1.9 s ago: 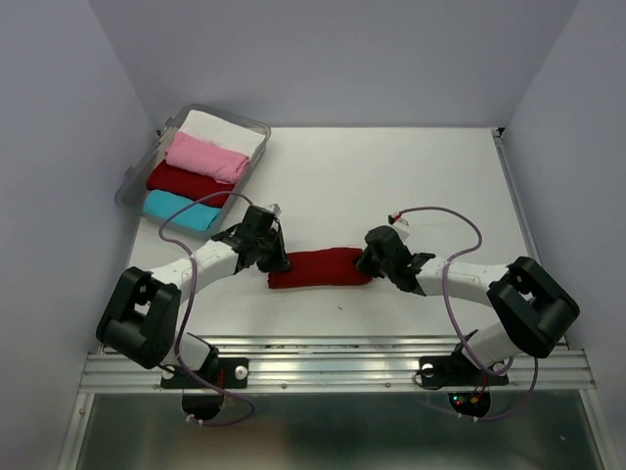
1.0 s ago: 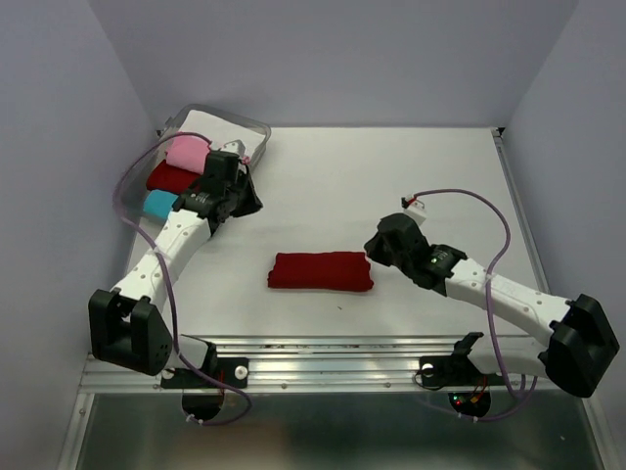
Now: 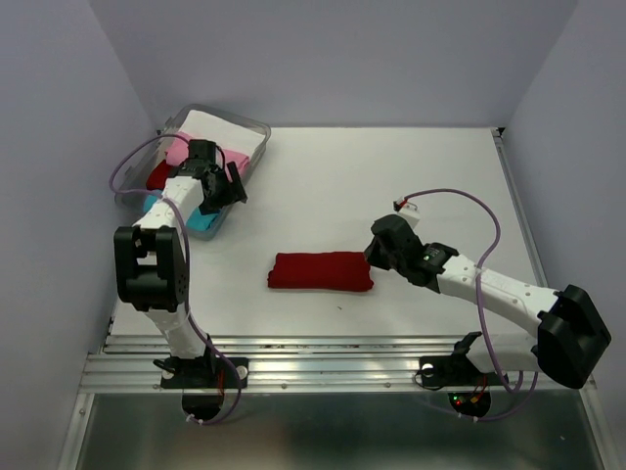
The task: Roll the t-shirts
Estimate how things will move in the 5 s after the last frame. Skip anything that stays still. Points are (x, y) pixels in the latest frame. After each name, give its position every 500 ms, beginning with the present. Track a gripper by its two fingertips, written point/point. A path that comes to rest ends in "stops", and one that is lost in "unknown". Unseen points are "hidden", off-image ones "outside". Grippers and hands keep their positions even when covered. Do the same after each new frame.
clear plastic bin: (194, 170) (210, 178) stops
pink rolled t-shirt: (206, 158) (218, 163) stops
dark red rolled t-shirt: (190, 183) (212, 192) stops
turquoise rolled t-shirt: (181, 211) (213, 218) stops
robot's left gripper: (221, 210)/(245, 201) (259, 208)/(278, 203) (248, 208)/(269, 200) (254, 280)/(274, 269) (264, 281)/(281, 272) (268, 282)/(284, 273) (267, 279)/(285, 267) (265, 285)/(283, 273) (280, 278)/(284, 275) (277, 270)/(277, 270) (277, 271)/(277, 271)
robot's right gripper: (366, 251)/(367, 251) (364, 253)/(370, 254) (360, 264)/(373, 267) (359, 264)/(375, 268) (359, 264)/(375, 268) (362, 272)/(368, 273) (358, 269)/(364, 270) (357, 269)/(363, 270) (357, 269)/(363, 271) (356, 259)/(380, 268) (349, 269)/(367, 285)

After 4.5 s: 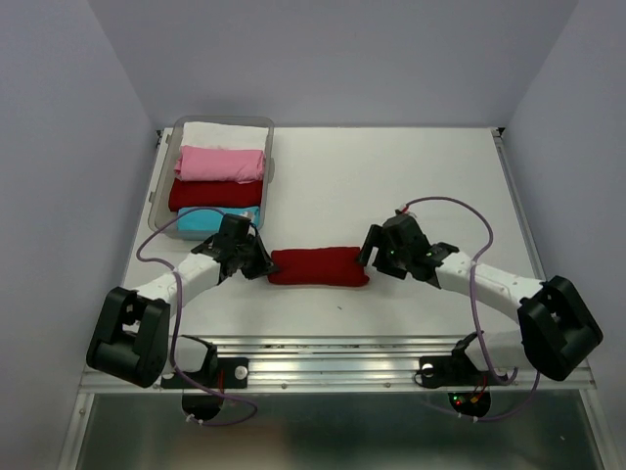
dark red rolled t-shirt: (318, 266) (318, 266) (318, 265) (318, 263) (319, 261) (324, 233) (284, 219) (245, 205) (213, 195) (210, 201) (208, 204)
robot's left gripper: (277, 269)/(277, 269) (277, 271)/(277, 271) (278, 272)/(278, 272) (280, 273)/(280, 273) (281, 271)/(281, 271) (281, 234)/(281, 234) (207, 176)/(207, 176) (174, 182)/(174, 182) (171, 191)/(171, 191) (168, 196)/(168, 196) (163, 204)/(170, 198)
robot's right gripper: (356, 259)/(379, 268) (349, 270)/(368, 285) (345, 260)/(359, 278) (349, 257)/(356, 268) (354, 258)/(356, 262) (362, 235)/(364, 237) (295, 189)/(298, 191) (253, 189)/(257, 191) (248, 201)/(251, 202) (244, 208)/(248, 209) (241, 211)/(250, 213)

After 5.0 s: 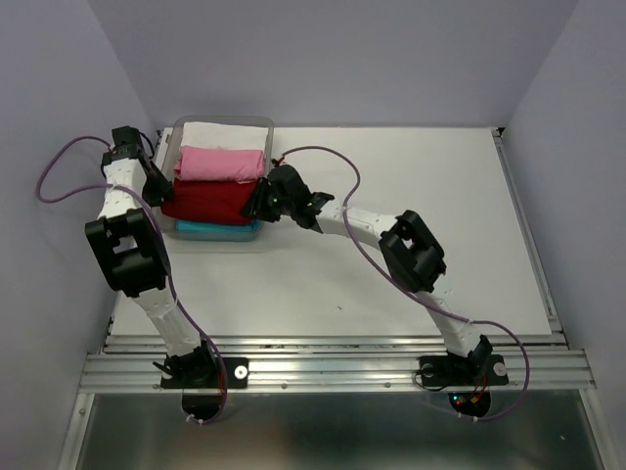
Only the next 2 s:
robot's left gripper: (164, 204)/(170, 199) (153, 196)/(165, 188) (150, 191)/(163, 182) (164, 178)/(175, 170) (175, 196)/(184, 189)
robot's right gripper: (242, 211)/(250, 213) (240, 208)/(259, 212) (262, 208)/(274, 210) (235, 198)/(237, 198) (237, 210)/(241, 209)

